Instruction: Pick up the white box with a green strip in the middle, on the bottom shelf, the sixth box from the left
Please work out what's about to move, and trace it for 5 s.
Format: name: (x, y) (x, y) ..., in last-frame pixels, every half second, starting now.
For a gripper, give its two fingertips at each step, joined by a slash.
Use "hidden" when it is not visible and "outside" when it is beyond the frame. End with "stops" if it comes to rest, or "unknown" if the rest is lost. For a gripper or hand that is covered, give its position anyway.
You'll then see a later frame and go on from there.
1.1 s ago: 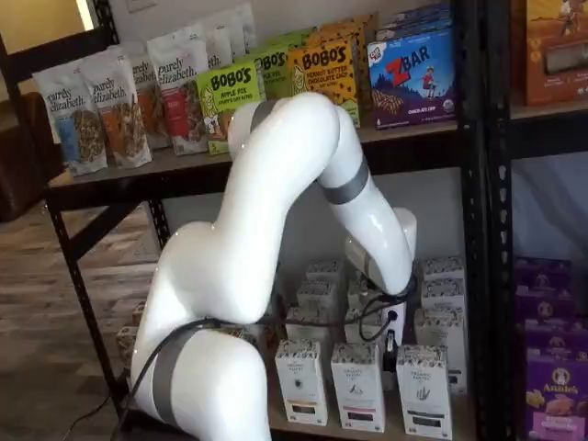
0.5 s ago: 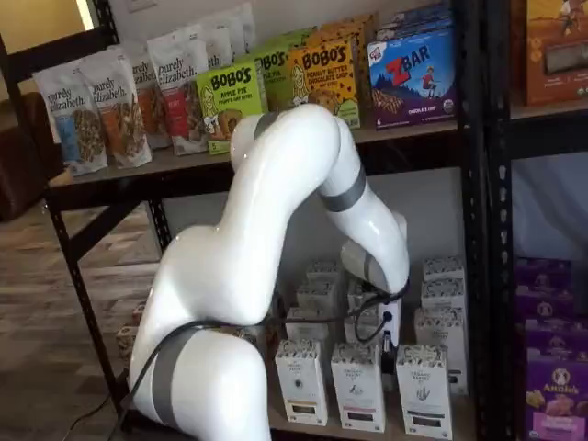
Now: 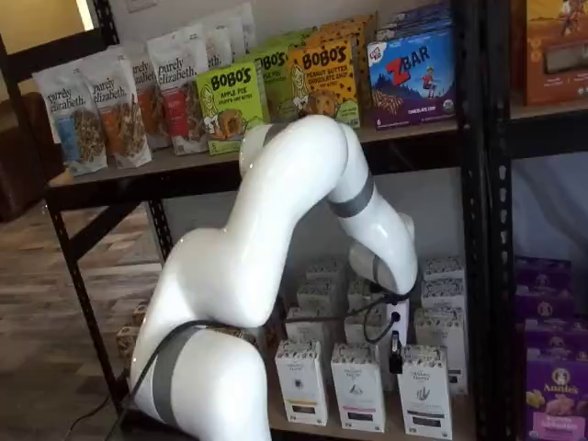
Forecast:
white box with green strip: (424, 392) (424, 392) (424, 392) (424, 392) (424, 392) (424, 392) (423, 391) (415, 396) (397, 400) (372, 393) (360, 382)
gripper: (396, 369)/(398, 339) (403, 374)/(405, 344) (412, 382)/(413, 353) (414, 385)/(415, 356) (414, 382)/(414, 360) (412, 382)/(413, 361) (412, 380)/(412, 363) (403, 386)/(404, 369) (381, 392)/(383, 373) (354, 383)/(357, 364) (340, 367)/(344, 348)

